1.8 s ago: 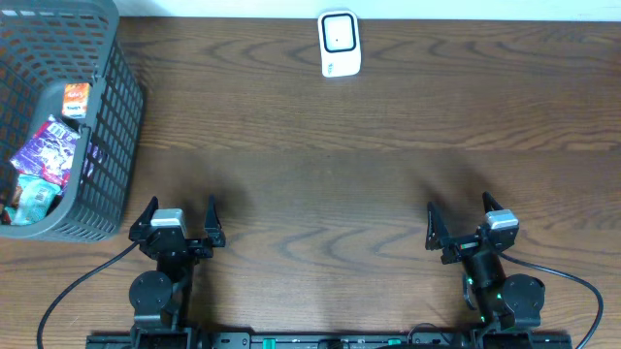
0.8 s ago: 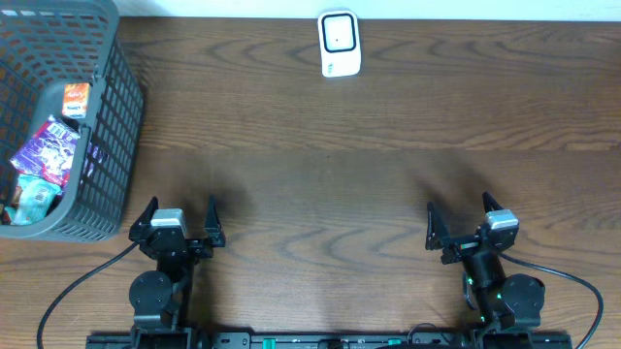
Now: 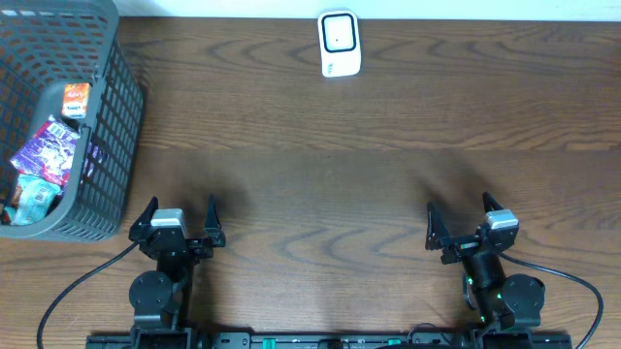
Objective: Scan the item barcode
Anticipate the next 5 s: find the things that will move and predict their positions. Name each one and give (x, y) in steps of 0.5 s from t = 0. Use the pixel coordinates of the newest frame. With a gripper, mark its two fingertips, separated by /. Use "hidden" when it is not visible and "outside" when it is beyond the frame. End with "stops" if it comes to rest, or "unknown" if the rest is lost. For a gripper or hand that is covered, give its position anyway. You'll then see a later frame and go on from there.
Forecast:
left gripper: (155, 197)/(212, 195) (168, 192)/(218, 195) (181, 188)/(225, 195) (189, 181)/(229, 195) (170, 163)/(222, 176) (139, 128)/(194, 128) (78, 68)/(117, 80) (11, 50)/(38, 70) outside (0, 60)/(19, 80) (26, 83)/(49, 94)

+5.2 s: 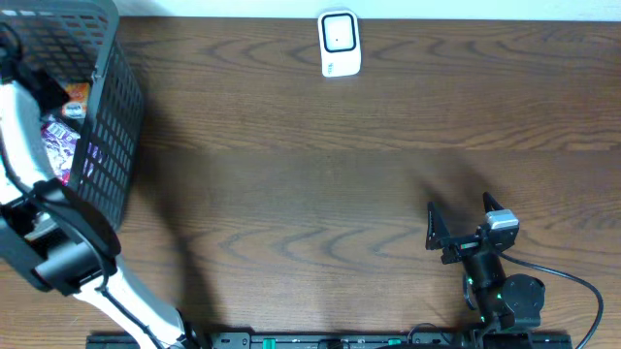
purple square packet: (55, 154) (55, 154) (58, 121) (60, 88) (62, 54) (248, 83) (318, 125) (339, 148) stops
left gripper: (39, 95)/(64, 101) (56, 126)/(78, 132) (56, 101)/(78, 109) (56, 76)/(78, 85) (56, 50)/(78, 62) (247, 77)/(259, 90) (320, 113)/(329, 109) (311, 113)/(322, 98) (172, 34)/(198, 62) (74, 59)/(111, 87) (58, 93)/(90, 104)

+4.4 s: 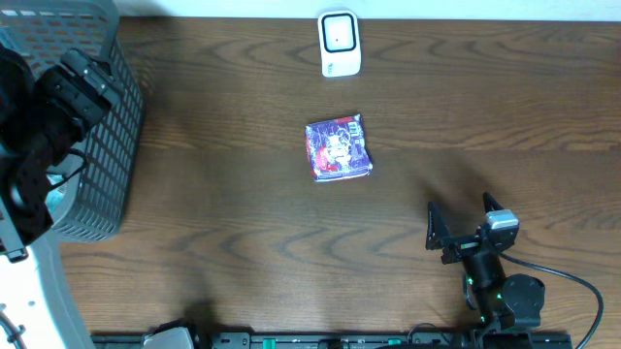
left gripper: (78, 52)/(115, 83) (61, 86)/(94, 101) (45, 120)/(74, 118) (29, 153)/(54, 136) (39, 168)/(63, 151) (44, 180)/(67, 166) (41, 187)/(64, 178) (38, 193)/(61, 184) (38, 191)/(61, 183) (41, 176)/(64, 165) (43, 169)/(66, 153)

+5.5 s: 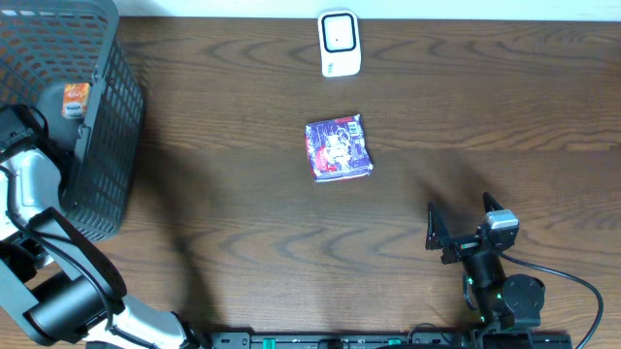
teal packet: hidden hidden hidden hidden hidden hidden (58, 78) (145, 57) (190, 67) (208, 71) (208, 71)
left gripper: (39, 188)/(64, 178) (36, 193)/(60, 184) (36, 196)/(58, 189) (38, 196)/(55, 190) (35, 188)/(46, 185) (4, 150)/(16, 150) (56, 91)/(69, 97) (143, 73)/(154, 78) (184, 80)/(195, 83) (201, 82)/(212, 85) (201, 82)/(212, 85)

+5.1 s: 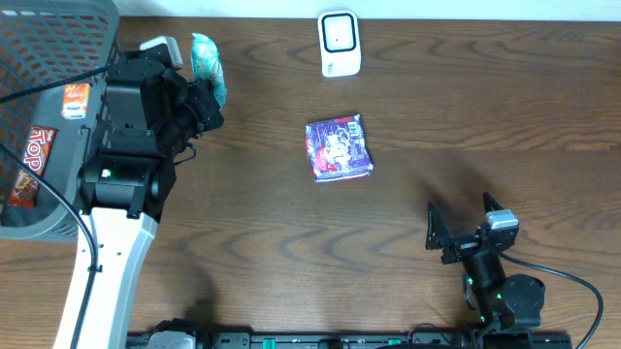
teal packet: (208, 71) (208, 71) (208, 71) (209, 74) (210, 76) (215, 79) (247, 119) (282, 170) (278, 173) stops
left gripper: (201, 82)/(212, 85) (201, 82)/(212, 85) (201, 83)/(212, 86) (202, 85)/(213, 87) (202, 85)/(213, 88) (206, 88)/(217, 91) (241, 119)/(249, 116) (283, 153)/(286, 136) (261, 116)/(263, 95) (140, 53)/(160, 88) (17, 85)/(50, 111)

